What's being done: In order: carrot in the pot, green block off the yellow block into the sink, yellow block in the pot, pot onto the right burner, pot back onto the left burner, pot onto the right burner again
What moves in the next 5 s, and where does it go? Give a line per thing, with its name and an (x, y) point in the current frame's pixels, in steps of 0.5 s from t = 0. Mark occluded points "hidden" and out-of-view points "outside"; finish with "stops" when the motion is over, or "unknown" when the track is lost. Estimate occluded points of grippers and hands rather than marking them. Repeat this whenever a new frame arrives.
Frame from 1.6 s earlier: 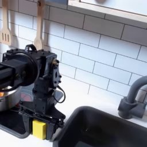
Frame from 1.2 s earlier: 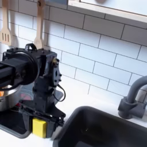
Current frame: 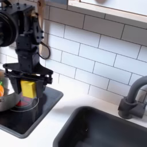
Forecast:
yellow block: (28, 89) (16, 85) (4, 80) (1, 82) (0, 84) (0, 90) (0, 94) stops
toy carrot: (1, 90) (1, 90) (1, 90) (1, 90) (1, 90) (2, 89) (4, 88) (4, 88) (4, 88) (4, 89) (5, 89)
gripper: (29, 87) (16, 81) (4, 79) outside outside outside outside outside outside (2, 88) (1, 90)

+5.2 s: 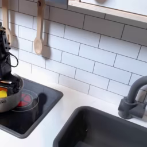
yellow block: (1, 95) (10, 103) (24, 109) (29, 110) (30, 110) (30, 110) (30, 110) hidden hidden hidden (30, 110)
steel pot: (4, 92) (11, 99) (22, 104) (27, 104) stops
toy carrot: (5, 90) (15, 95) (29, 101) (34, 102) (34, 101) stops
gripper: (2, 92) (14, 97) (29, 103) (35, 105) (34, 101) (28, 90) (30, 90) (31, 116) outside outside outside

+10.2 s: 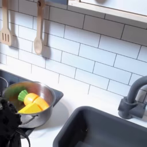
gripper: outside outside (14, 132) (13, 106) (12, 85) (10, 62) (6, 38) (4, 19) (7, 5) outside outside

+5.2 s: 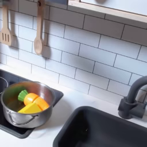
gripper: outside outside outside outside outside outside (17, 8) (17, 37) (20, 66) (10, 88) (3, 105)

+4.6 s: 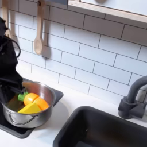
gripper: (8, 92) (2, 109) outside outside (12, 113) (23, 116) (34, 123) (46, 129) (47, 103) (37, 90) (35, 91)

